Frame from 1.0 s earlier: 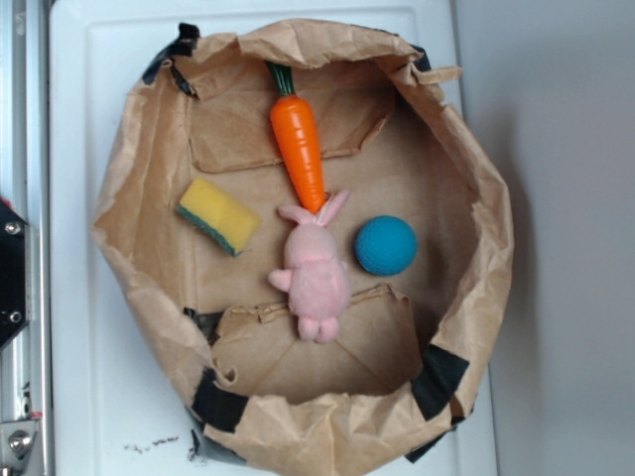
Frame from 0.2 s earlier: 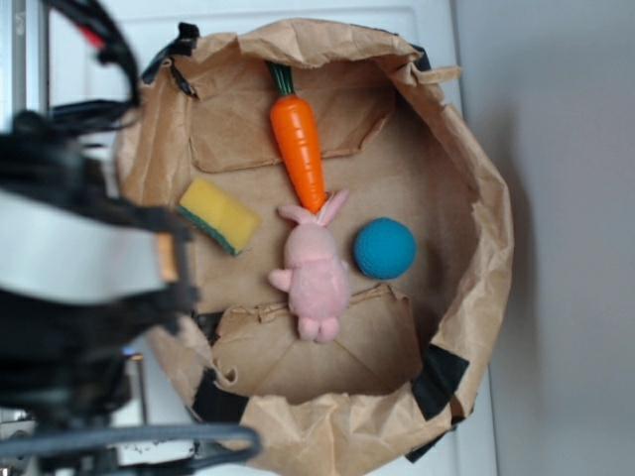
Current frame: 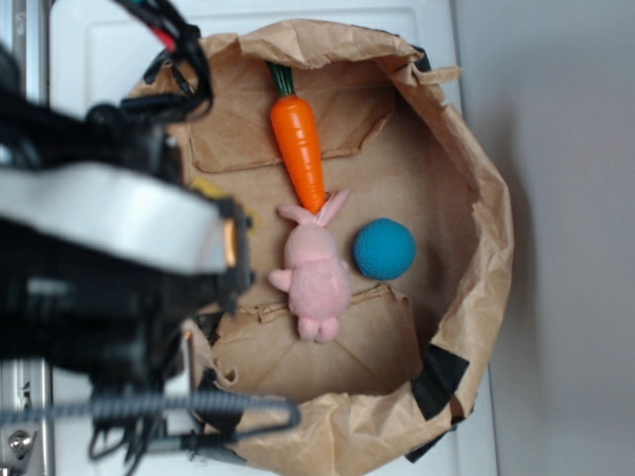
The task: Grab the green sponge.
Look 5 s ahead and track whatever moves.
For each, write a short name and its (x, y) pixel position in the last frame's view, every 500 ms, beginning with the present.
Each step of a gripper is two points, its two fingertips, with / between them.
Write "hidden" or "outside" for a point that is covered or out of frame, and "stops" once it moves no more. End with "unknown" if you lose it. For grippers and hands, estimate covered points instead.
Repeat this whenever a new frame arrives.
orange toy carrot: (297, 139) (297, 139) (297, 139) (297, 139) (297, 139) (297, 139) (297, 139) hidden hidden (286, 137) (282, 138)
robot's right gripper: (162, 216)/(173, 366) (181, 192)/(191, 337) (212, 178)/(190, 296) (190, 136)/(158, 242) (174, 159)/(148, 261) (191, 196)/(167, 295) (230, 186)/(207, 294) (281, 163)/(265, 271) (293, 165)/(277, 261) (313, 189)/(293, 276) (272, 199)/(246, 286)

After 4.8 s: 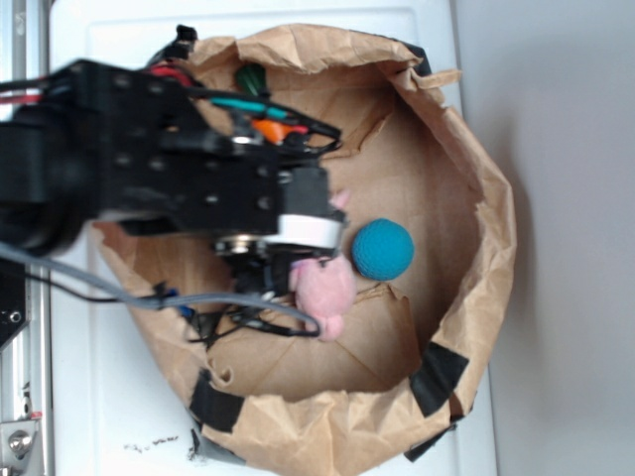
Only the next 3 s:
yellow and green sponge: hidden hidden hidden (199, 231) (197, 233) hidden (167, 248)
orange toy carrot: (280, 138) (286, 138) (291, 141) stops
robot's right gripper: (295, 197)/(271, 283) (258, 191)/(230, 284) (238, 192)/(208, 280) (220, 199)/(189, 283) (217, 211)/(196, 273) (221, 223)/(205, 273) (223, 231)/(213, 272)

